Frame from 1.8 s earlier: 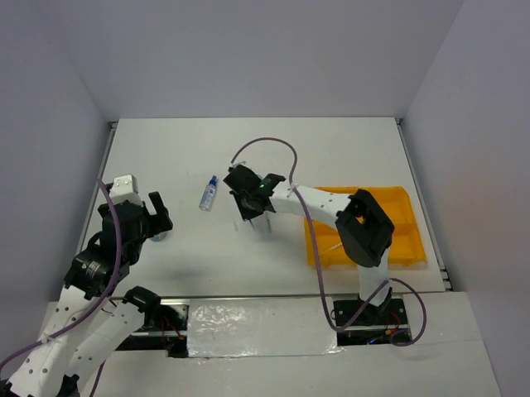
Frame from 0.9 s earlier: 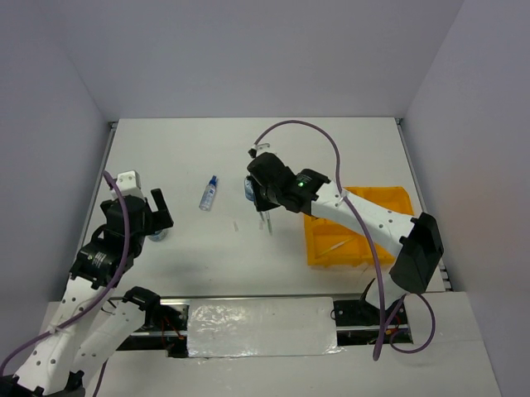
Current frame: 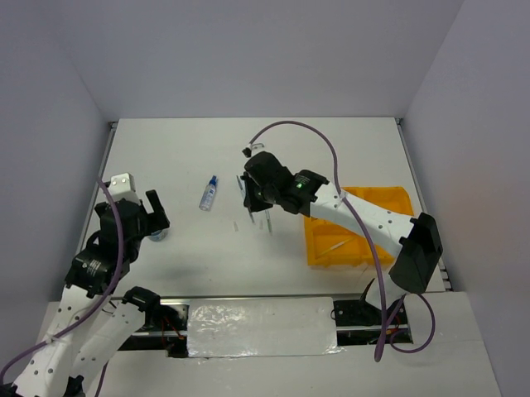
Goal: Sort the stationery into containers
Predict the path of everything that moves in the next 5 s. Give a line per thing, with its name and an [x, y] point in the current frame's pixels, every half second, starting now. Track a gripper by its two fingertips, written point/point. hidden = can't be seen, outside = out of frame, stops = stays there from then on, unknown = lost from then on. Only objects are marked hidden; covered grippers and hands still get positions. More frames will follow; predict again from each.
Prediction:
blue pen: [246, 199] [252, 200] [278, 197] [293, 209] [293, 213] [287, 218] [262, 240] [241, 237] [237, 234] stops
clear cap of blue pen: [235, 226] [235, 226] [235, 226] hidden hidden hidden [230, 189] [232, 195] stops
robot's left gripper: [129, 215]/[161, 207] [147, 217]/[176, 208] [204, 223]/[230, 218] [227, 223]/[244, 219] [230, 226]/[240, 223] [232, 225]/[235, 224] [231, 191]/[233, 191] [229, 195]/[230, 196] stops
robot's right gripper: [247, 203]/[247, 203] [253, 204]/[253, 204] [282, 200]/[282, 200] [296, 213]/[296, 213] [296, 217]/[296, 217] [294, 218]/[294, 218] [267, 247]/[267, 247] [243, 237]/[243, 237] [236, 243]/[236, 243] stops

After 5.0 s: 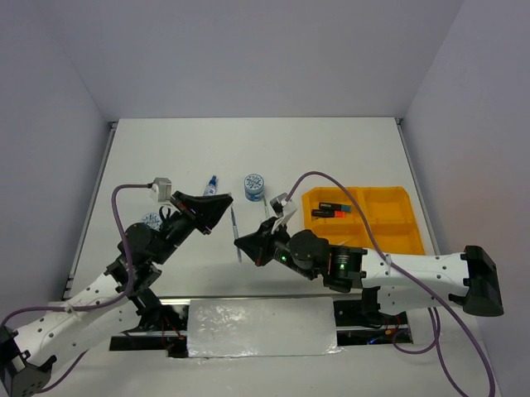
blue pen: [236, 235] [237, 231] [238, 220] [237, 212] [237, 214] [238, 215] [240, 216] [239, 214] [241, 220] [234, 219] [234, 220]
robot's left gripper: [229, 196]/[230, 197] [231, 196]/[233, 197] [234, 192]/[235, 193] [229, 189]/[231, 190] [235, 187]/[236, 189] [233, 185]/[235, 187] [235, 191]/[237, 192] [238, 191]/[246, 200] [247, 209]/[248, 210] [241, 201]/[245, 210] [233, 186]/[241, 200]
robot's right gripper: [237, 239]/[237, 239] [237, 234]/[237, 234] [239, 224]/[239, 224] [238, 216]/[238, 216] [239, 212]/[239, 212] [240, 214]/[240, 214] [240, 221]/[240, 221] [240, 218]/[240, 218] [231, 226]/[237, 215] [227, 219]/[228, 218] [227, 220]/[228, 218]

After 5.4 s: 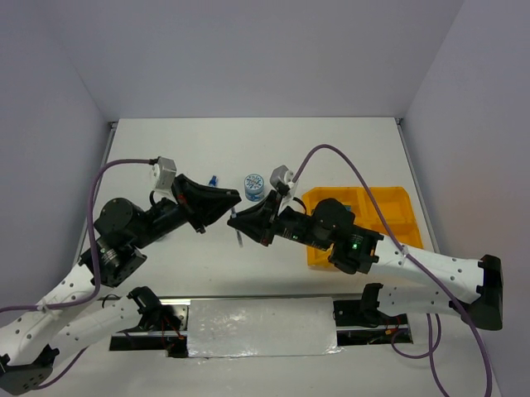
blue pen: [235, 219] [235, 218] [293, 210] hidden hidden hidden hidden hidden [341, 249] stops
clear cap of blue pen: hidden [227, 196] [301, 189] hidden hidden hidden hidden hidden [353, 244] [353, 244] hidden
robot's left gripper: [239, 195]/[239, 195] [230, 199]/[240, 212] [168, 170]/[197, 167] [165, 210]/[195, 215] [169, 216]/[198, 224] [171, 217]/[199, 225] [169, 217]/[198, 225] [159, 217]/[188, 221] [148, 219]/[179, 218] [150, 219]/[182, 219] [154, 219]/[185, 220]
robot's right gripper: [228, 219]/[229, 218] [228, 219]/[229, 217] [288, 206]/[289, 207] [346, 241]/[347, 243] [351, 242]/[352, 244] [350, 240]/[351, 242] [343, 227]/[352, 249] [308, 199]/[330, 214] [256, 219]/[272, 213] [263, 217]/[273, 214] [268, 217]/[271, 216]

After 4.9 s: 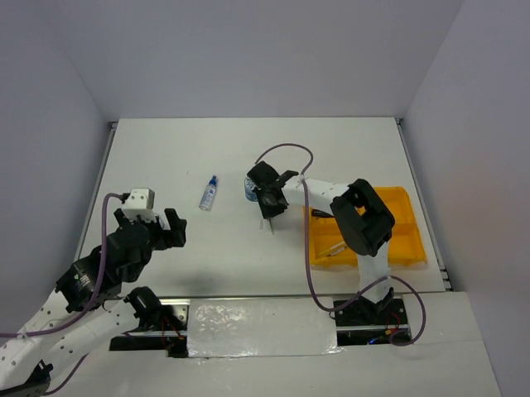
green pen: [269, 215] [288, 198] [307, 198] [319, 214] [318, 216] [312, 221] [292, 230] [267, 234] [241, 237] stops
clear cap of green pen: [261, 224] [261, 224] [261, 224] hidden hidden hidden hidden hidden [229, 195] [233, 198] [235, 199]
robot's left gripper: [154, 219]/[185, 220] [182, 218]/[212, 218] [238, 215]/[261, 212] [254, 222]/[269, 222] [256, 221]/[268, 221] [259, 222]/[262, 222] [250, 225]/[251, 225] [233, 194]/[234, 194] [228, 194]/[229, 194] [233, 197]/[234, 197] [234, 198]/[235, 199]
robot's right gripper: [267, 217]/[272, 216] [284, 213]/[284, 213] [313, 201]/[313, 201] [319, 217]/[319, 217] [319, 219]/[319, 219] [318, 220]/[318, 220] [295, 231]/[295, 231] [251, 251]/[251, 251] [238, 244]/[238, 244] [240, 242]/[240, 242] [242, 239]/[242, 239]

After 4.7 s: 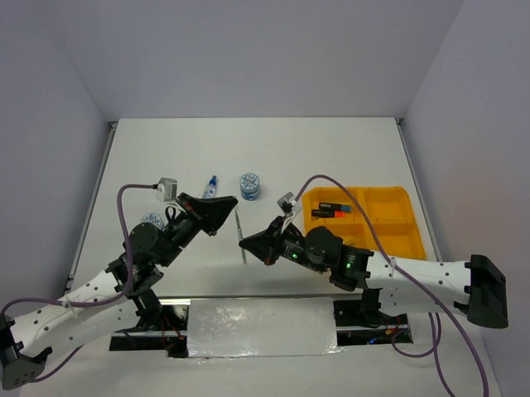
green pen: [240, 236] [242, 233] [242, 229] [241, 223] [238, 215] [237, 220] [234, 221] [233, 223] [234, 223] [234, 223] [279, 234]
clear cap of green pen: [235, 199] [235, 199] [234, 197] [232, 195] [233, 191] [233, 196] [230, 198] [225, 201] [222, 203] [220, 203] hidden
robot's left gripper: [234, 198]/[235, 198] [235, 198]/[235, 198] [234, 197]/[235, 197] [234, 195]/[237, 197] [242, 204]/[243, 206] [241, 209]/[244, 214] [225, 188]/[234, 202] [229, 191]/[234, 198] [231, 197]/[232, 199] [228, 206]/[229, 208] [150, 177]/[178, 170]
robot's right gripper: [241, 241]/[241, 241] [242, 237]/[242, 237] [242, 228]/[242, 228] [241, 224]/[241, 224] [238, 219]/[238, 218] [227, 223]/[228, 222] [226, 226]/[227, 224] [222, 226]/[223, 224] [223, 225]/[225, 223] [230, 231]/[232, 229] [284, 207]/[286, 207]

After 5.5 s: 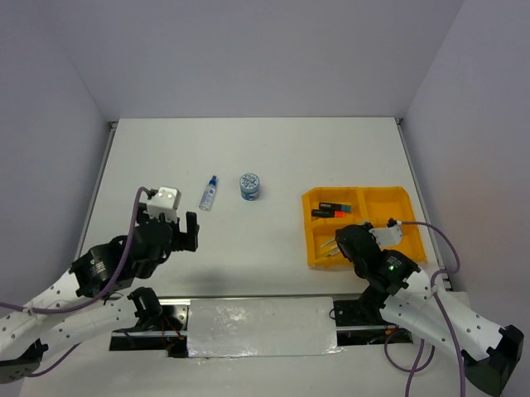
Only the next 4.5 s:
blue jar with patterned lid: [249, 186] [249, 186] [249, 186] [249, 186] [249, 186] [249, 186] [260, 194] [354, 190] [377, 196] [376, 205]
robot's left gripper: [166, 218]/[197, 225] [171, 220]/[202, 228] [162, 218]/[194, 222] [141, 215]/[173, 209] [146, 216]/[178, 211] [150, 215]/[182, 211] stops
robot's right gripper: [339, 232]/[340, 234] [339, 230]/[345, 244] [316, 205]/[334, 222] [251, 201]/[278, 197] [233, 187]/[258, 178] [239, 185]/[263, 176] [247, 191]/[264, 185] [358, 176]/[379, 183] [375, 185]/[394, 195] [369, 184]/[392, 197]

